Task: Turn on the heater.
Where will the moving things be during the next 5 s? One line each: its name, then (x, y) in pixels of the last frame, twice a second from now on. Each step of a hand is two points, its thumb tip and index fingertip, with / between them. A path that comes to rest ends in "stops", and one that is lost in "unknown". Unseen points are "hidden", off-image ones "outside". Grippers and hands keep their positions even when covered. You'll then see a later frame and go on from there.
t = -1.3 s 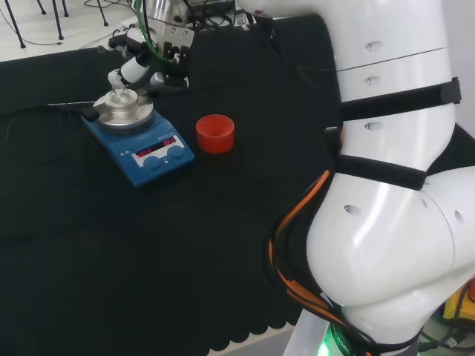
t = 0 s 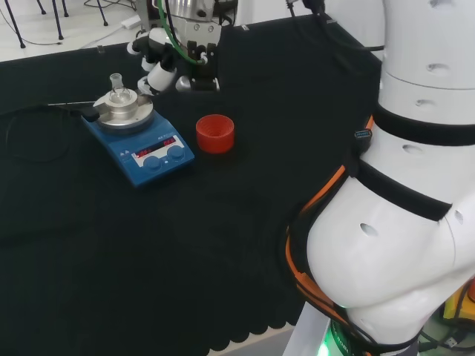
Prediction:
white and black robot hand: (143, 90)/(145, 67) (155, 106)/(150, 79) (166, 122)/(154, 91) (176, 134)/(158, 102) (182, 134)/(160, 110) (185, 140)/(159, 121) (183, 146)/(156, 132) (182, 154)/(155, 140) (181, 160)/(155, 147) (183, 163)/(157, 151) (183, 163)/(157, 151)

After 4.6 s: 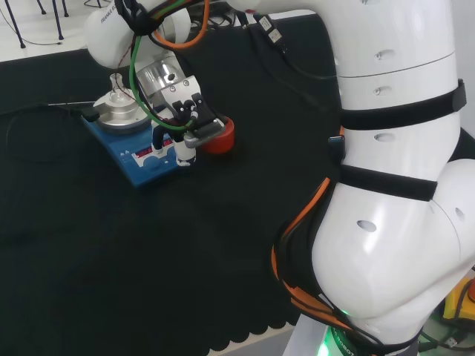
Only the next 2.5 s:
white and black robot hand: (184, 164)/(158, 152) (183, 163)/(157, 151) (183, 165)/(157, 153) (178, 164)/(152, 152) (174, 163)/(147, 151) (170, 162)/(143, 151)

